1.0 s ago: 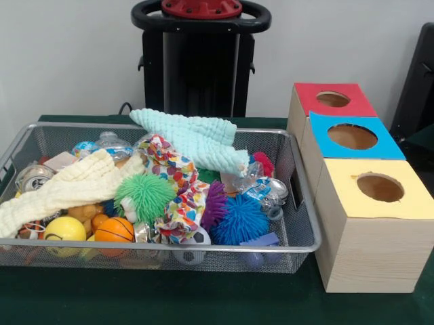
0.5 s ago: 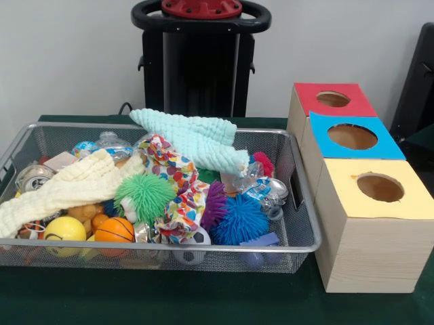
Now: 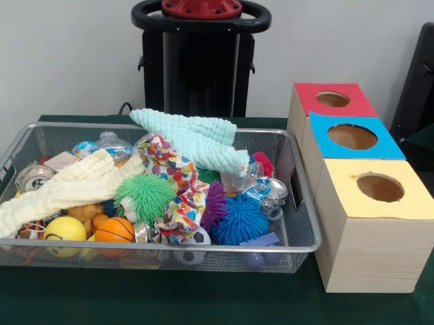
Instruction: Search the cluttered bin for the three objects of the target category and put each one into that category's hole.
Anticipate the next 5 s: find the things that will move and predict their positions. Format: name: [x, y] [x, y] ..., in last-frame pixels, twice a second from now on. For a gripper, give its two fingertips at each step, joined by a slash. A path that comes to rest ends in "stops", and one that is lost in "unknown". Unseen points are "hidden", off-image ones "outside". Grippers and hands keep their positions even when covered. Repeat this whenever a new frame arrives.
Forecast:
gripper: outside outside outside [341, 10]/[316, 12] [313, 48]/[291, 49] [300, 59]/[281, 60] [280, 65]/[261, 65] [271, 57]/[251, 57] [282, 81]/[261, 82] [289, 103]/[267, 104] [290, 137]/[268, 137]

